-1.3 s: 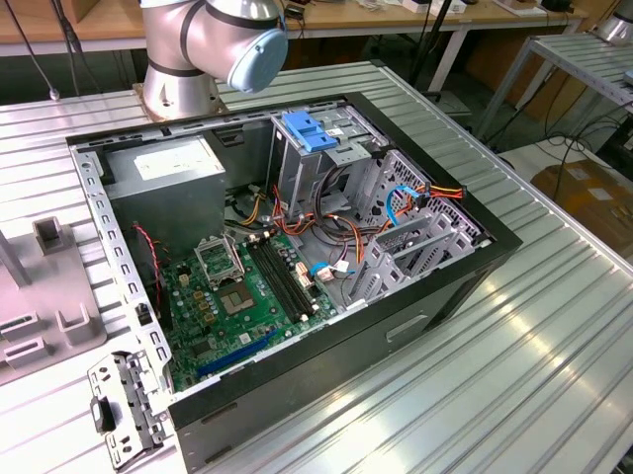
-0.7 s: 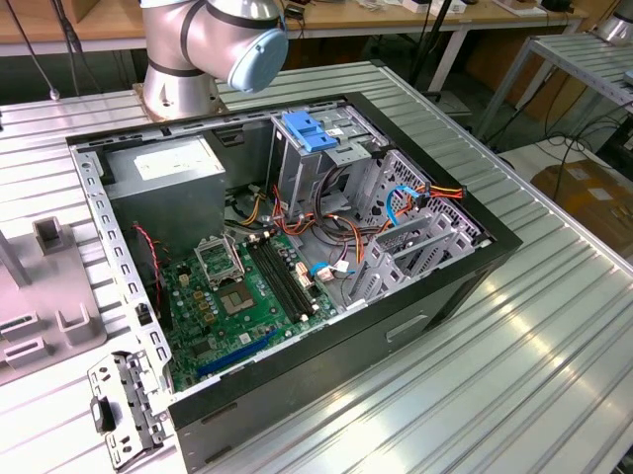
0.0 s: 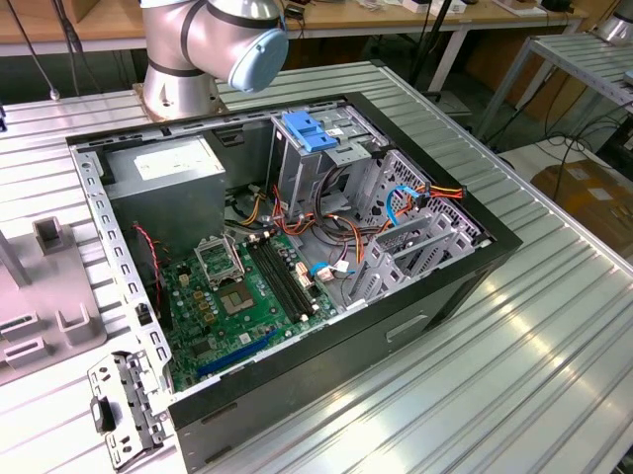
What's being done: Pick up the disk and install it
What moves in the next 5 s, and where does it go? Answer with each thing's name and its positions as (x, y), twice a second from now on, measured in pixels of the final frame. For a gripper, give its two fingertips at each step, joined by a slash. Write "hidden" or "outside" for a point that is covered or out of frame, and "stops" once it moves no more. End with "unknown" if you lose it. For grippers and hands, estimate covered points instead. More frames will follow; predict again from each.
hard disk in blue caddy: (1, 118) (2, 116) (3, 113) (4, 110) (5, 108) (5, 106) (6, 104) (6, 103) (7, 101) (9, 95) (11, 88)

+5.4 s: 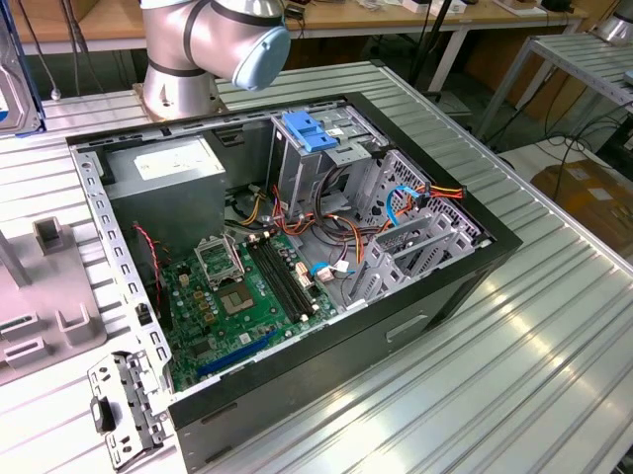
hard disk in blue caddy: (13, 83) (15, 80) (17, 78) (19, 75) (21, 74) (22, 72) (24, 72) (25, 71) stops

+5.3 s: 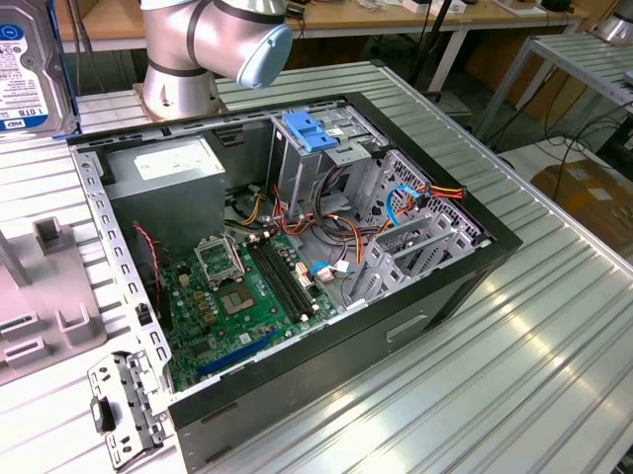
hard disk in blue caddy: (30, 70) (31, 70) (33, 70) (36, 70) (39, 70) (41, 70) (44, 70) (46, 70) (49, 69) (52, 69) (54, 69)
gripper: outside outside outside outside outside/(6, 73) (5, 55)/(13, 73) (12, 55)/(19, 73) (18, 55)/(25, 73) (24, 54)/(32, 73) (30, 54)/(37, 73) (34, 54)/(42, 72)

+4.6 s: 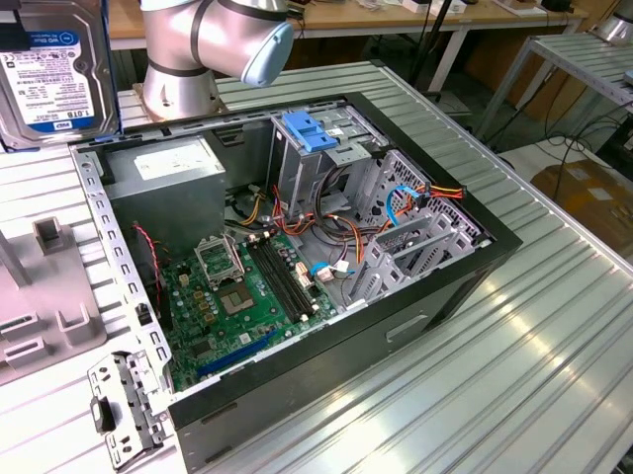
hard disk in blue caddy: (52, 69) (55, 69) (58, 69) (61, 70) (64, 70) (68, 70) (70, 71) (72, 71) (74, 72) stops
gripper: (30, 54)/(38, 73) (34, 54)/(42, 73) (39, 54)/(47, 72) (42, 54)/(50, 72) (46, 54)/(54, 73) (49, 55)/(57, 73) (53, 56)/(62, 74) (56, 56)/(64, 74) (58, 57)/(66, 75) (61, 57)/(69, 75) (63, 58)/(72, 76)

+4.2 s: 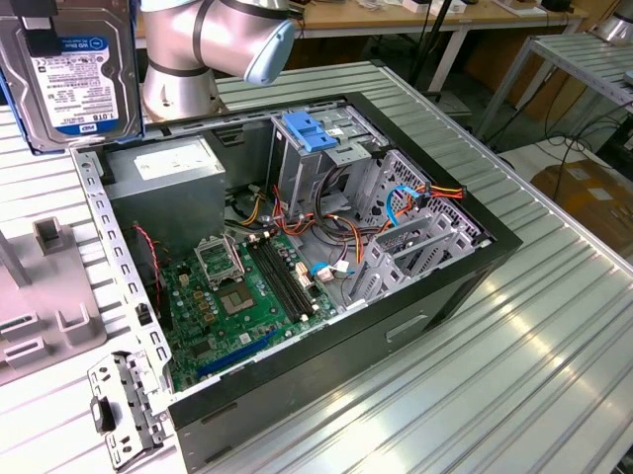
hard disk in blue caddy: (75, 72) (77, 73) (79, 73) (81, 74) (82, 74) (84, 75) (86, 75) (89, 76) (91, 77) (94, 77) (100, 77)
gripper: (59, 57)/(68, 75) (62, 57)/(70, 76) (64, 58)/(73, 76) (66, 59)/(75, 77) (68, 59)/(77, 77) (70, 60)/(79, 78) (72, 60)/(81, 79) (75, 61)/(84, 79) (77, 61)/(87, 80) (81, 62)/(90, 80) (87, 62)/(96, 80)

